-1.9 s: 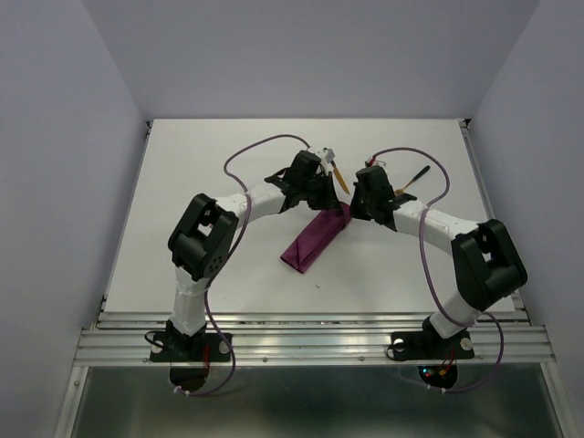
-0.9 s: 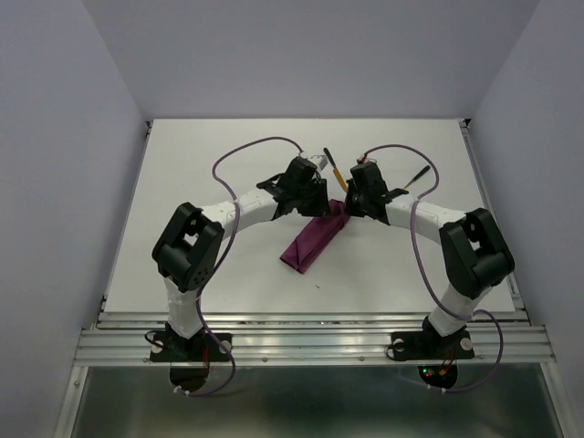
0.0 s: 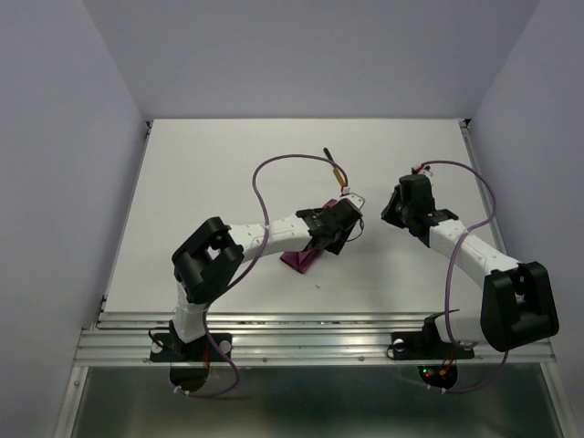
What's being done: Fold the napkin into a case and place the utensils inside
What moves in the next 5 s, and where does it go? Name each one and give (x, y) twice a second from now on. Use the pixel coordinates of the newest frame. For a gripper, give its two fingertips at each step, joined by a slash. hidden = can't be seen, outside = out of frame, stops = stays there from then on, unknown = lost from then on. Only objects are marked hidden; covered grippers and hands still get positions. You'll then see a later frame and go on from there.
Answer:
purple cloth napkin: (316, 237) (316, 237) (316, 235) (322, 234) (329, 235) (324, 233) (313, 224) (304, 217) (299, 217) stops
robot's left gripper: (326, 238)/(336, 244) (320, 240)/(330, 246) (323, 241)/(324, 242) (328, 242)/(328, 242) (334, 238)/(334, 238) (327, 231)/(327, 231) (312, 220)/(312, 220) (291, 214)/(296, 212) (272, 197)/(272, 197) (285, 238)/(285, 238) (285, 237)/(285, 237)
robot's right gripper: (383, 212)/(387, 214) (382, 213)/(386, 214) (382, 213)/(385, 214) (382, 213)/(385, 214) (382, 213)/(385, 214) (382, 213)/(385, 214) (382, 213)/(385, 214) (381, 215)/(384, 216) (361, 208)/(363, 209) (314, 187)/(315, 187) (311, 183)/(312, 183)

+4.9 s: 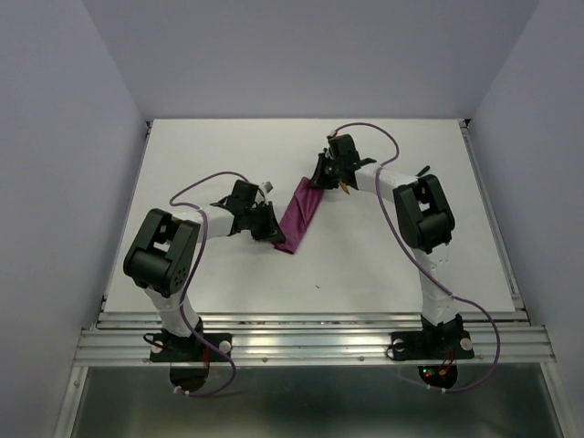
gold knife with dark handle: (337, 171) (338, 171) (338, 171) (351, 205) (357, 234) (352, 245) (350, 250) (348, 249) (331, 244) (304, 234) (287, 229)
robot's left gripper: (285, 238)/(285, 238) (288, 217)/(288, 217) (266, 199)/(270, 198) (263, 195)/(267, 194) (290, 209)/(298, 208) (336, 223)/(347, 223) (343, 236)/(354, 236) (349, 234)/(351, 234) (332, 235)/(334, 236) (309, 218)/(311, 219) (292, 223)/(294, 224)
robot's right gripper: (310, 184)/(311, 184) (311, 155)/(323, 157) (325, 156)/(339, 155) (348, 178)/(348, 178) (357, 220)/(361, 221) (392, 202)/(408, 212) (399, 213)/(416, 223) (396, 216)/(413, 225) (394, 215)/(411, 225) (389, 216)/(406, 225) (387, 218)/(405, 227)

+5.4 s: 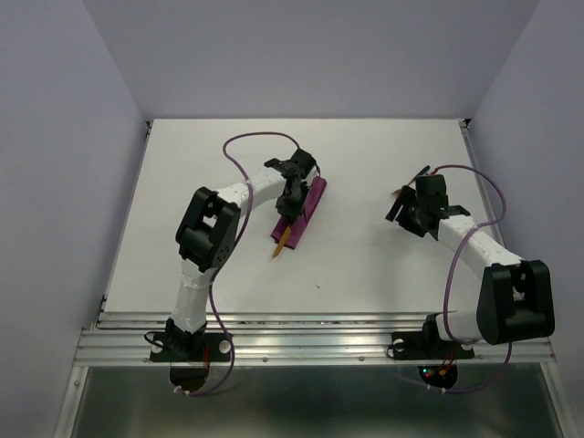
purple cloth napkin: (298, 210) (298, 210) (298, 209) (297, 204) (297, 203) (297, 203) (297, 203) (296, 203) (295, 201) stops
gold knife with dark handle: (287, 232) (289, 226) (287, 220) (287, 214) (288, 213) (288, 213) (288, 213) (287, 212) (287, 208) (289, 205) (289, 202)
robot's left gripper: (292, 220)/(294, 221) (293, 214)/(295, 214) (293, 207)/(295, 207) (293, 201)/(295, 201) (290, 199)/(298, 202) (286, 195)/(293, 197) (289, 199)/(295, 201) (289, 205)/(291, 205) (288, 199)/(290, 200) (293, 197)/(294, 197) (291, 193)/(294, 195)
robot's right gripper: (388, 217)/(405, 226) (389, 228)/(406, 237) (390, 233)/(408, 243) (390, 234)/(409, 244) (390, 240)/(409, 250) stops

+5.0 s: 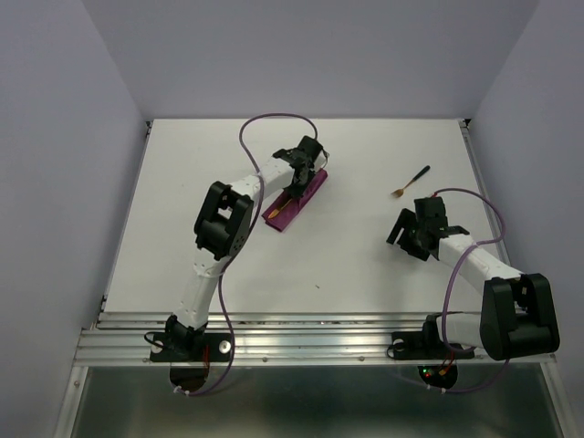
purple cloth napkin: (295, 198) (295, 198) (295, 198) (295, 198) (295, 197) (295, 196) (297, 193) (299, 189) (300, 185) stops
gold knife with dark handle: (289, 202) (289, 202) (288, 200) (290, 201) (290, 202) (291, 199) (294, 196) (295, 192) stops
robot's left gripper: (291, 193)/(294, 195) (289, 191)/(296, 196) (283, 190)/(291, 194) (278, 202)/(284, 206) (278, 206)/(284, 209) (280, 207)/(282, 208) (286, 202)/(288, 203) (290, 197)/(291, 197) (287, 191)/(294, 194) (278, 183)/(284, 185) (244, 194)/(251, 193)
robot's right gripper: (389, 240)/(408, 251) (389, 240)/(408, 250) (389, 238)/(408, 249) (388, 239)/(407, 249) (388, 239)/(407, 249) (388, 239)/(407, 249) (388, 239)/(407, 249) (388, 239)/(407, 249) (389, 238)/(408, 248) (378, 238)/(396, 247) (294, 216)/(308, 220)

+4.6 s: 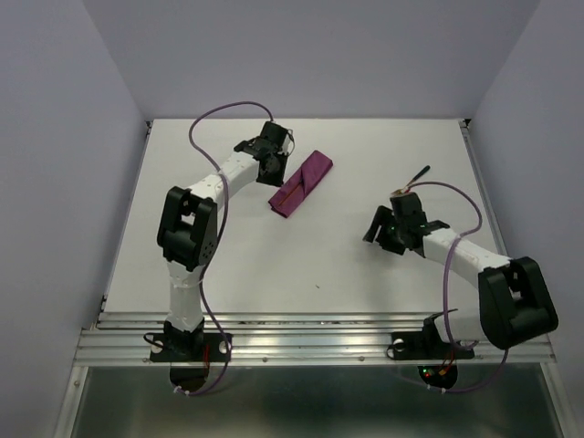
purple cloth napkin: (300, 184) (300, 184) (298, 184) (311, 203) (319, 215) (321, 216) stops
gold knife with dark handle: (297, 188) (297, 188) (293, 189) (307, 208) (316, 219) (317, 220) (319, 219) stops
robot's left gripper: (272, 184)/(278, 185) (239, 194)/(245, 193) (238, 193)/(245, 192) (276, 219)/(280, 219) (306, 232)/(314, 233) (308, 235)/(318, 237) (310, 234)/(316, 236) (312, 232)/(315, 233) (313, 228)/(316, 230) (310, 226)/(316, 228) (307, 224)/(313, 226)
robot's right gripper: (363, 238)/(380, 246) (289, 209)/(302, 215) (290, 209)/(290, 209) (310, 234)/(310, 234) (317, 243)/(317, 243) (318, 244)/(318, 244) (319, 244)/(319, 244) (320, 244)/(320, 244) (321, 244)/(321, 244) (321, 245)/(321, 245) (340, 214)/(359, 220)

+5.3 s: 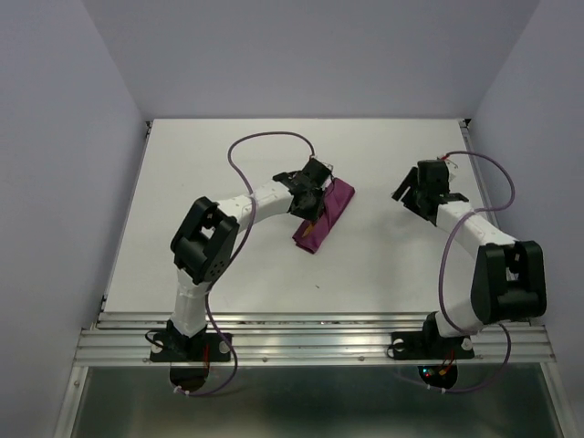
purple cloth napkin: (324, 215) (324, 215) (330, 217) (337, 219) (340, 219) (340, 219) (340, 219) (342, 217) (342, 214) stops
gold knife with dark handle: (319, 215) (319, 215) (326, 218) (332, 221) (336, 221) (335, 221) (336, 221) (338, 218) (339, 216) stops
gold fork with dark handle: (411, 182) (411, 182) (405, 186) (400, 190) (399, 214) (350, 237) (347, 245) (348, 244) (346, 235) (345, 229) (346, 224)
robot's left gripper: (306, 216)/(312, 218) (281, 210)/(288, 211) (287, 228)/(293, 228) (314, 237)/(320, 238) (319, 231)/(325, 232) (310, 225)/(315, 224) (308, 224)/(314, 224) (308, 224)/(313, 224) (305, 224)/(311, 224) (307, 227)/(312, 227) (320, 235)/(320, 236)
robot's right gripper: (394, 196)/(412, 207) (405, 181)/(418, 189) (412, 177)/(412, 177) (400, 191)/(400, 191) (396, 214)/(396, 214) (349, 235)/(349, 235) (346, 244)/(346, 244) (347, 242)/(347, 242) (345, 232)/(345, 232) (345, 225)/(345, 225) (349, 221)/(349, 221)

